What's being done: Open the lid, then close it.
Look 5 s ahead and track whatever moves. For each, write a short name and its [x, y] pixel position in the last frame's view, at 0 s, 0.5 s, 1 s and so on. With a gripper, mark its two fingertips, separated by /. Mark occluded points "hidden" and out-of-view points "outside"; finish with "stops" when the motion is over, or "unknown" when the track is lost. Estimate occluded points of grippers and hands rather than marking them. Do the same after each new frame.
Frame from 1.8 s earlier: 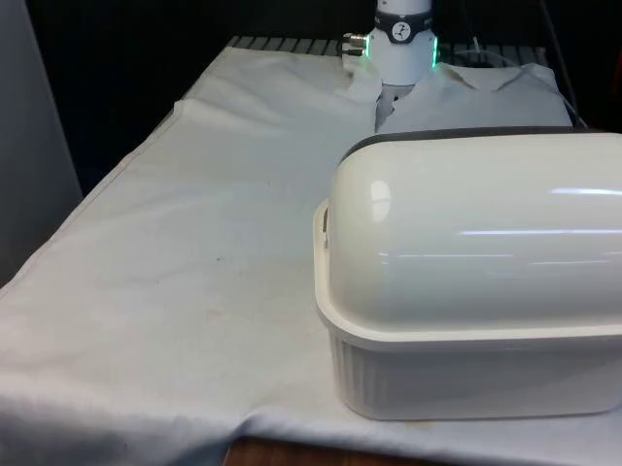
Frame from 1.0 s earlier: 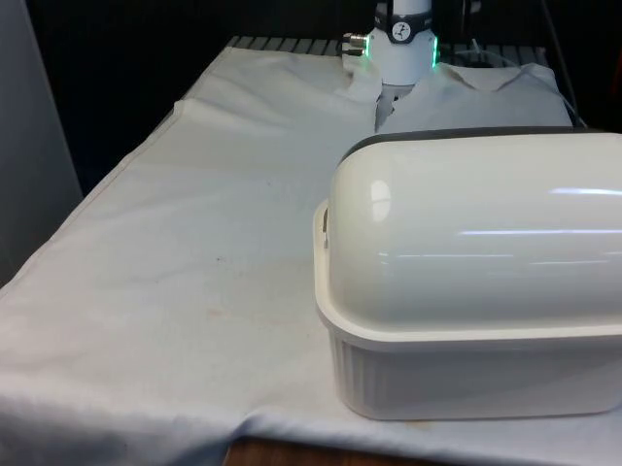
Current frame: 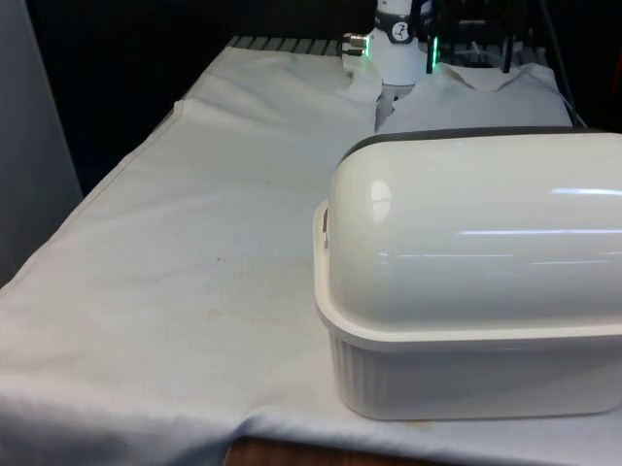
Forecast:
black two-finger gripper: [429, 73]/[505, 72] [431, 96]/[508, 95] [428, 117]/[503, 116] [427, 139]/[503, 137] [426, 161]/[502, 159] [437, 177]/[492, 176] [454, 184]/[475, 184] [460, 185]/[469, 185] [461, 185]/[469, 185] [463, 176]/[472, 176] [466, 164]/[475, 164]

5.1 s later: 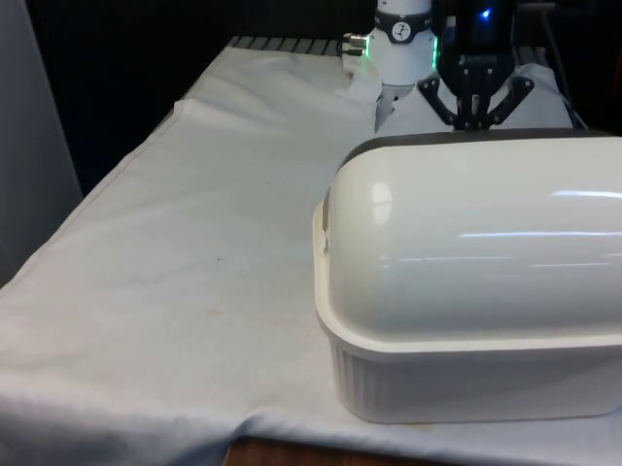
translucent gray lid with copper handle: [485, 163] [487, 163] [489, 166] [492, 169] [494, 172] stops
black two-finger gripper: [466, 161]/[475, 161] [469, 146]/[478, 146] [472, 140]/[480, 140] [474, 135]/[482, 135] [477, 123]/[485, 123] [483, 87]/[492, 87] [487, 65]/[497, 65] outside outside outside outside

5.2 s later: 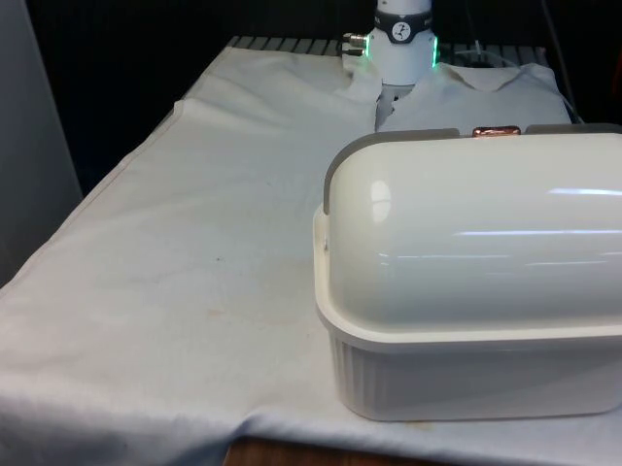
translucent gray lid with copper handle: [496, 177] [496, 177] [496, 177] [496, 177] [496, 177] [496, 177] [496, 177] [496, 177] [494, 172] [491, 166] [488, 161]
black two-finger gripper: outside outside outside outside outside outside [513, 124]/[523, 125] [519, 134]/[529, 135] [513, 132]/[523, 133] [503, 129]/[513, 130] [495, 131]/[505, 132]

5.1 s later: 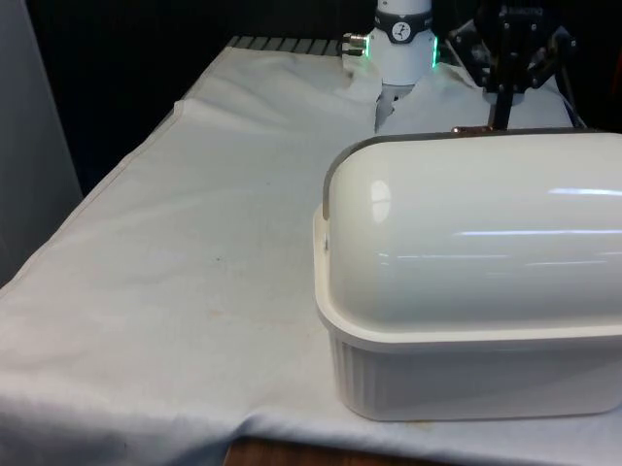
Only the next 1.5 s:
black two-finger gripper: [494, 131]/[503, 132] [489, 124]/[498, 125] [484, 99]/[493, 100] [480, 74]/[489, 75]

